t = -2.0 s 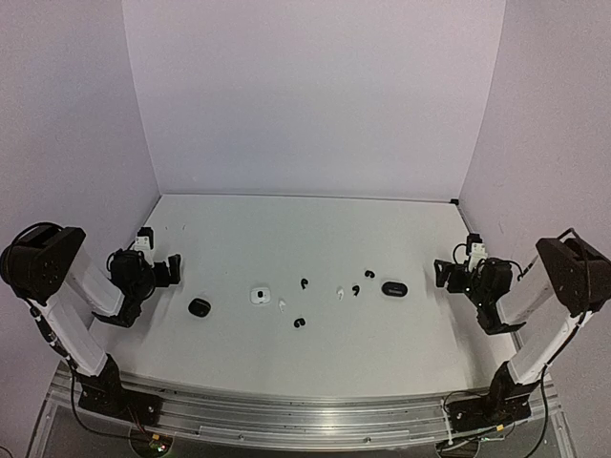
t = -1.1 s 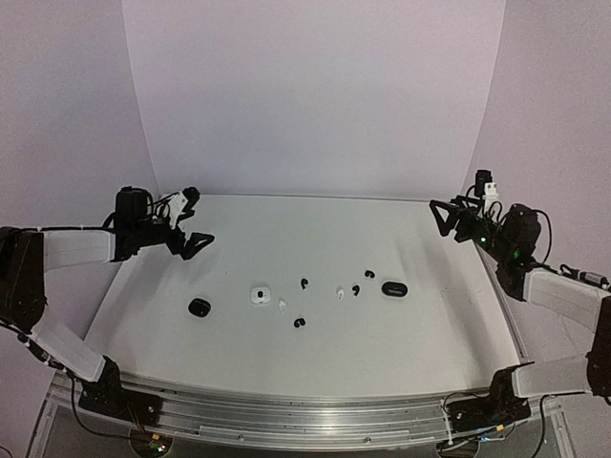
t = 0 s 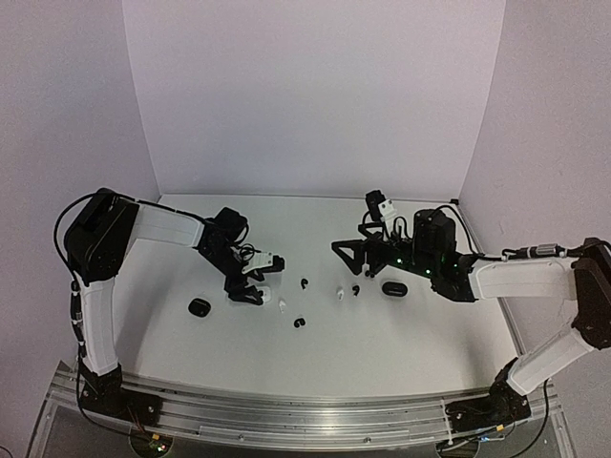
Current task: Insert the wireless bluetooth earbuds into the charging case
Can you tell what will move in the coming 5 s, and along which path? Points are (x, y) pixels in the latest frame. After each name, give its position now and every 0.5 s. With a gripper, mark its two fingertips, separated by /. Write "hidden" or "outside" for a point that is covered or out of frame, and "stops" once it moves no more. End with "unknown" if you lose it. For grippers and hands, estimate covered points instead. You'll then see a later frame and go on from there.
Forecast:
white charging case: (260, 295) (263, 293) (262, 269) (265, 244) (270, 243) (276, 239) (276, 206) (270, 216) (268, 223) stops
robot's left gripper: (261, 280)/(260, 304) (262, 287)/(261, 300) (262, 270)/(261, 285) (266, 228)/(263, 248) (269, 231)/(266, 251) (265, 215)/(263, 260) (262, 214)/(252, 244) (265, 216)/(261, 231) (264, 221)/(261, 229) stops
robot's right gripper: (333, 246)/(359, 229) (334, 245)/(360, 228) (318, 223)/(344, 218) (276, 242)/(291, 243) (263, 247)/(269, 248) (273, 245)/(276, 244) (275, 214)/(277, 206) (263, 235)/(265, 227) (264, 238)/(269, 221) (269, 236)/(274, 224) (269, 236)/(272, 228)

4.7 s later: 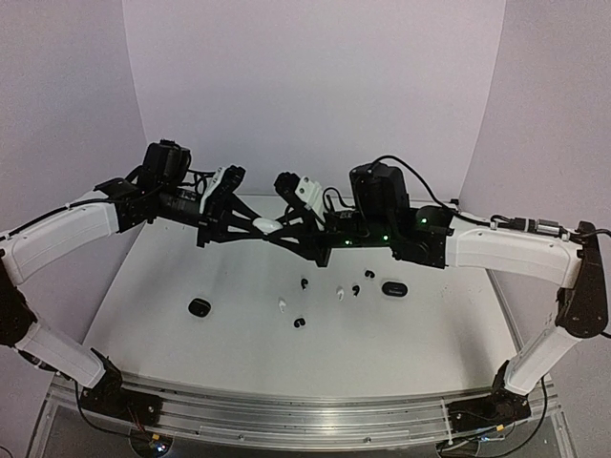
white charging case: (268, 227) (264, 223) (260, 220) (258, 220) (254, 220) (252, 220) (252, 223) (253, 228) (254, 231) (255, 233) (249, 246)
robot's left gripper: (264, 225)/(262, 233) (264, 221)/(259, 241) (262, 227)/(256, 247) (262, 227)/(257, 242) (261, 228)/(258, 239) (261, 226)/(258, 236) (260, 231)/(258, 240) (259, 234)/(257, 244) (259, 240)/(256, 249) (259, 242)/(256, 249) (253, 253)/(253, 259)
robot's right gripper: (270, 237)/(274, 227) (269, 237)/(272, 230) (264, 227)/(266, 220) (262, 228)/(265, 220) (256, 230)/(258, 222) (256, 228)/(259, 220) (255, 230)/(264, 212) (255, 231)/(263, 215) (256, 212)/(263, 200) (262, 202)/(272, 192) (310, 185)/(331, 184)

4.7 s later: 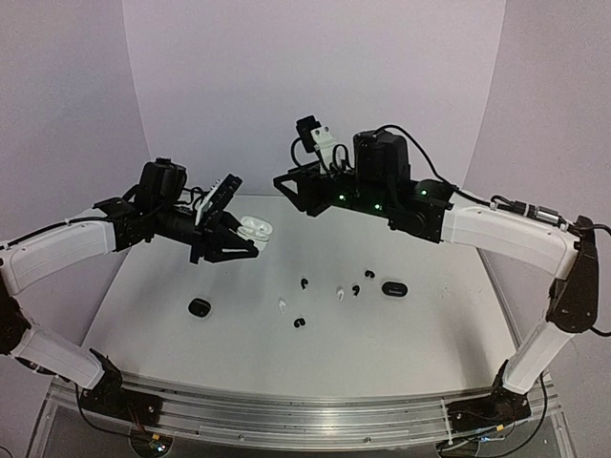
white charging case: (255, 234) (245, 254) (235, 274) (230, 287) (231, 294) (231, 299) (231, 299) (231, 300) (230, 293) (228, 284) (225, 267)
white earbud: (340, 293) (340, 293) (340, 293) (340, 293) (340, 293) (340, 293) (341, 293) (342, 294) hidden hidden (237, 226)
robot's left gripper: (259, 245)/(257, 252) (251, 254)/(253, 261) (243, 275)/(247, 283) (234, 289)/(238, 300) (239, 299)/(241, 309) (239, 300)/(241, 311) (239, 300)/(241, 311) (239, 301)/(242, 311) (238, 297)/(241, 307) (234, 285)/(238, 294) (231, 268)/(237, 277)
robot's right gripper: (276, 182)/(290, 175) (306, 215)/(332, 215) (311, 265)/(341, 262) (315, 268)/(340, 267) (326, 283)/(348, 281) (330, 285)/(348, 283) (335, 292)/(348, 290) (338, 291)/(345, 291) (326, 260)/(329, 259) (268, 216)/(271, 214) (234, 230)/(237, 226)

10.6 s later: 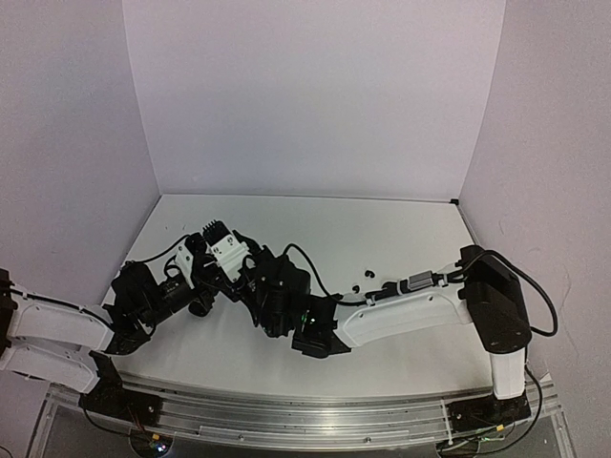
white charging case: hidden hidden (217, 241) (213, 236) stops
robot's left gripper: (229, 254)/(235, 261) (229, 247)/(235, 253) (229, 249)/(235, 255) (217, 240)/(224, 246) (211, 238)/(218, 243) (211, 238)/(218, 243) (211, 237)/(218, 243) (211, 238)/(218, 244) stops
robot's right gripper: (220, 246)/(235, 234) (199, 239)/(226, 215) (213, 193)/(250, 170) (250, 204)/(279, 205) (262, 303)/(285, 302) (258, 300)/(279, 298) (267, 304)/(280, 297) (270, 304)/(278, 299) (273, 305)/(280, 301) (274, 304)/(278, 302) (269, 276)/(273, 274)

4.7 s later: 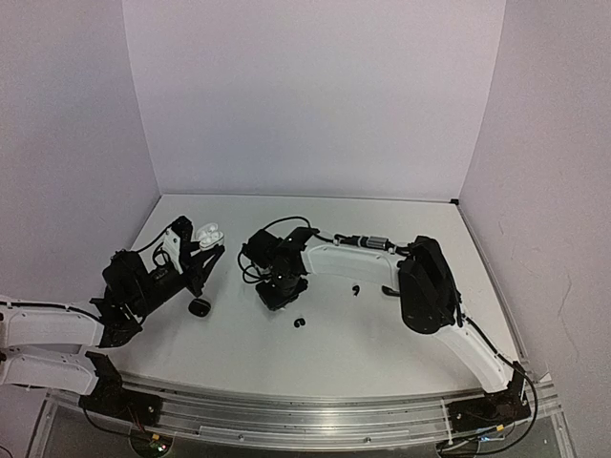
white charging case: (210, 238) (208, 236) (205, 223) (202, 215) (201, 214) (201, 215) hidden hidden (210, 217) stops
white earbud: (281, 304) hidden hidden hidden hidden hidden hidden hidden hidden (204, 218) hidden
robot's left gripper: (213, 242)/(220, 248) (212, 241)/(219, 246) (212, 225)/(219, 230) (210, 218)/(218, 222) (212, 215)/(219, 220) (213, 217)/(220, 221) (215, 219)/(222, 223) (216, 218)/(223, 223) (218, 221)/(224, 226) stops
robot's right gripper: (275, 303)/(279, 301) (261, 204)/(265, 203) (204, 179)/(208, 178) (195, 184)/(200, 183) (194, 195)/(198, 193) (196, 209)/(200, 207) (198, 210)/(203, 208) (200, 211)/(204, 208) (203, 216)/(207, 213) (202, 219)/(212, 213) (194, 222)/(216, 206)

